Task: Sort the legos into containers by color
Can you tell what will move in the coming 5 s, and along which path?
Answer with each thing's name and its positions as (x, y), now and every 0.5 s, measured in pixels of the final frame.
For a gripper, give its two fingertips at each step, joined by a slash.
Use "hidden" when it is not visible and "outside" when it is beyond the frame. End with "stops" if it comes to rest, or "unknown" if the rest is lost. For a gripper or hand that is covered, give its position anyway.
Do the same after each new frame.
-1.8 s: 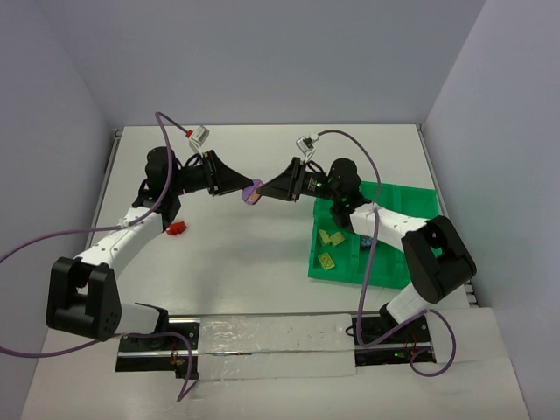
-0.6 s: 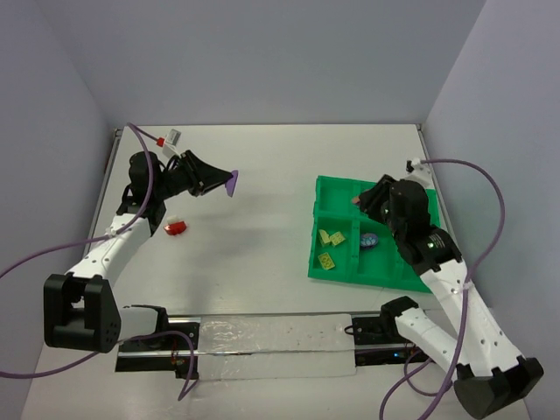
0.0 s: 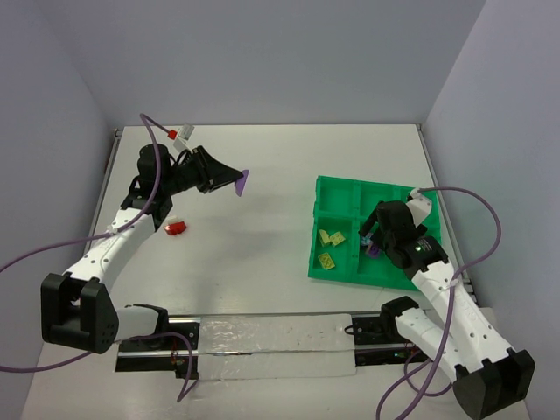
small purple brick with orange print: (373, 249) (376, 269) stops
long purple brick: (242, 182) (243, 180) (246, 180) (247, 179) (248, 179) (286, 184) (360, 201) (378, 238) (376, 256) stops
robot's left gripper: (238, 175)/(241, 173) (241, 172)/(243, 170) (244, 172)/(246, 170) (244, 172)/(246, 170) (243, 170)/(245, 168) (237, 175)/(248, 166) (222, 172)/(240, 164) (221, 173)/(241, 163) (193, 189)/(216, 174) (164, 217)/(189, 203) (160, 225)/(181, 215)
robot's right gripper: (369, 227)/(394, 243) (323, 195)/(343, 201) (261, 184)/(275, 185) (242, 180)/(254, 182) (240, 181)/(244, 182) (264, 183)/(270, 184) (362, 201)/(372, 206) (376, 231)/(387, 238) (369, 231)/(391, 245) (363, 212)/(385, 224) (359, 212)/(381, 223)

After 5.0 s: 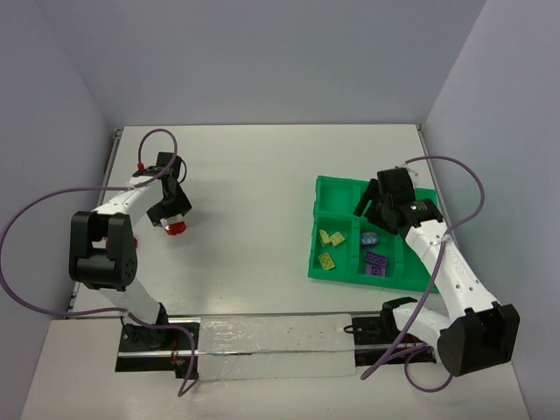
red curved brick: (176, 228) (175, 228) (220, 217) (242, 225) (245, 227) (247, 228) (247, 228) (247, 228) (247, 228) (248, 226) (259, 193)
small white brick: (173, 220) (172, 219) (218, 209) (241, 217) (246, 219) (248, 220) (248, 220) (248, 220) (248, 220) (248, 217) (260, 186)
robot's left gripper: (161, 225)/(181, 215) (167, 220)/(176, 216) (216, 207)/(226, 205) (237, 215)/(246, 215) (235, 209)/(260, 211) (190, 185)/(215, 176) (169, 187)/(195, 175) (167, 186)/(193, 175) (167, 187)/(194, 176) (167, 190)/(194, 179) (215, 213)/(229, 199)
robot's right gripper: (359, 212)/(381, 223) (358, 207)/(380, 218) (354, 202)/(376, 214) (342, 199)/(364, 208) (328, 194)/(351, 201) (274, 204)/(298, 206) (233, 207)/(256, 210) (237, 212)/(257, 216) (240, 216)/(255, 218) (243, 219)/(253, 221) (256, 182)/(266, 185)

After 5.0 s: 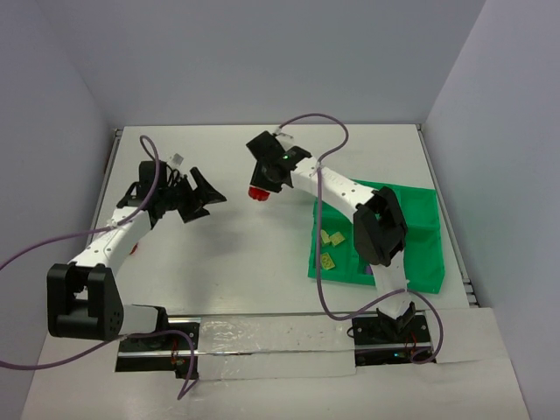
red curved brick: (259, 193) (252, 193) (249, 193) (247, 194) (249, 198) (249, 199) stops
small white brick: (261, 186) (255, 186) (252, 186) (250, 186) (252, 190) (267, 189) (304, 184) (328, 189) (337, 202) hidden hidden
robot's left gripper: (209, 211)/(225, 198) (233, 203)/(243, 193) (238, 203)/(247, 193) (240, 197)/(246, 189) (244, 196)/(248, 191) (246, 199)/(249, 195) (240, 198)/(244, 194) (238, 204)/(243, 199) (238, 199)/(242, 195) stops
robot's right gripper: (256, 185)/(266, 188) (250, 184)/(260, 187) (246, 183)/(256, 186) (242, 184)/(252, 187) (246, 186)/(256, 189) (250, 188)/(260, 191) (297, 179)/(307, 184) (336, 183)/(346, 187) (328, 182)/(346, 189) (266, 201)/(279, 191) (248, 207)/(257, 193)

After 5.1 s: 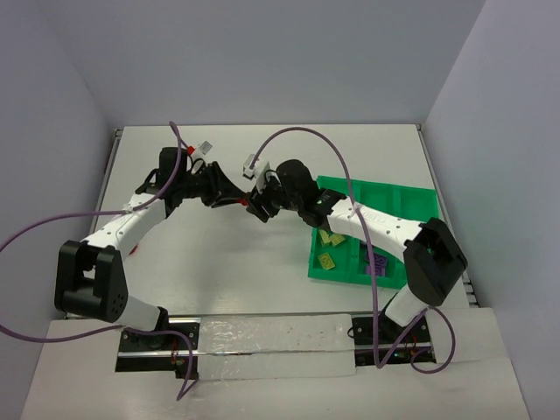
red curved brick: (245, 200) (242, 201) (241, 202) (253, 197) (340, 182) (372, 205) hidden hidden hidden hidden hidden
robot's left gripper: (240, 199)/(245, 195) (242, 201)/(247, 197) (238, 204)/(250, 195) (230, 190)/(247, 179) (204, 185)/(221, 171) (179, 184)/(200, 168) (153, 197)/(174, 178) (126, 223)/(142, 199) (120, 245)/(127, 220) (128, 254)/(132, 228) (130, 257)/(134, 234)
robot's right gripper: (247, 209)/(255, 194) (241, 205)/(245, 198) (240, 207)/(243, 201) (253, 207)/(257, 201) (350, 179)/(358, 180) (377, 190)/(390, 197) (370, 180)/(388, 189) (328, 184)/(348, 188) (323, 184)/(343, 188) (310, 185)/(330, 187) (308, 184)/(328, 186)

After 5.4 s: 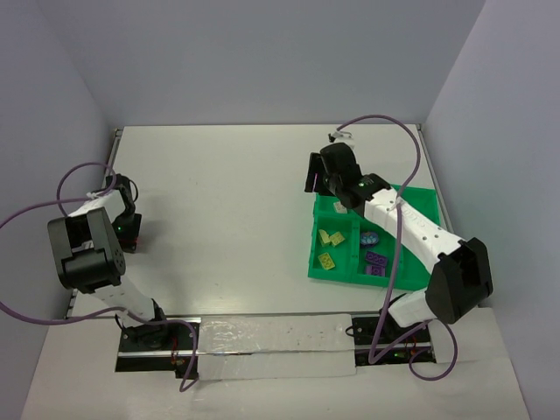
red rounded brick with flower print: (130, 242) (166, 219) (198, 200) (212, 198) (213, 198) (226, 229) (243, 253) (257, 256) stops
lime brick with red base: hidden hidden (200, 184) (211, 185) (213, 186) (220, 186) (236, 187) (258, 200) (261, 213) (257, 217) (255, 215)
robot's left gripper: (131, 252)/(135, 234) (170, 225)/(184, 211) (190, 206)/(206, 197) (206, 208)/(221, 203) (207, 208)/(222, 203) (203, 208)/(224, 202) (199, 205)/(220, 199) (198, 204)/(219, 196) (209, 200)/(226, 191) (205, 208)/(223, 195) (200, 210)/(219, 197)
robot's right gripper: (308, 182)/(328, 184) (305, 173)/(325, 174) (256, 164)/(275, 163) (220, 170)/(238, 172) (204, 179)/(222, 182) (203, 190)/(211, 191) (231, 178)/(239, 180) (252, 199)/(261, 200) (254, 214)/(263, 213) (249, 217)/(258, 216) (258, 222)/(276, 216)

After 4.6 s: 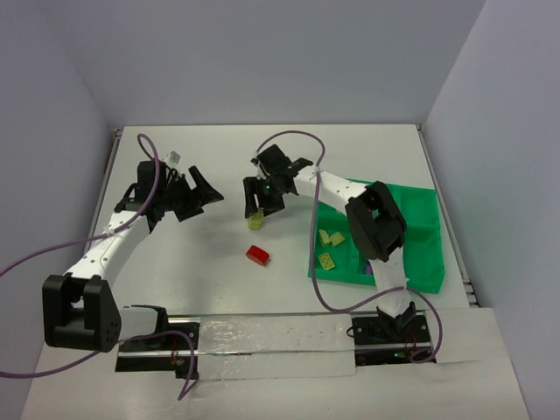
red rounded brick with flower print: (257, 255) (257, 255) (257, 255) (255, 254) (255, 253) (255, 253) (252, 252) (254, 250) hidden (362, 196) (367, 195)
robot's left gripper: (203, 209)/(222, 196) (198, 210)/(218, 197) (192, 205)/(213, 190) (190, 205)/(212, 190) (187, 207)/(209, 192) (186, 206)/(208, 191) (185, 204)/(207, 190) (183, 204)/(205, 190) (182, 203)/(204, 189) (177, 190)/(200, 177) (177, 182)/(200, 168)
robot's right gripper: (246, 217)/(263, 215) (262, 233)/(280, 227) (265, 251)/(285, 239) (263, 259)/(283, 243) (260, 258)/(279, 242) (256, 261)/(275, 245) (238, 254)/(256, 239) (248, 249)/(256, 242) (285, 203)/(296, 200) (345, 184)/(356, 188) (372, 190)/(381, 196)

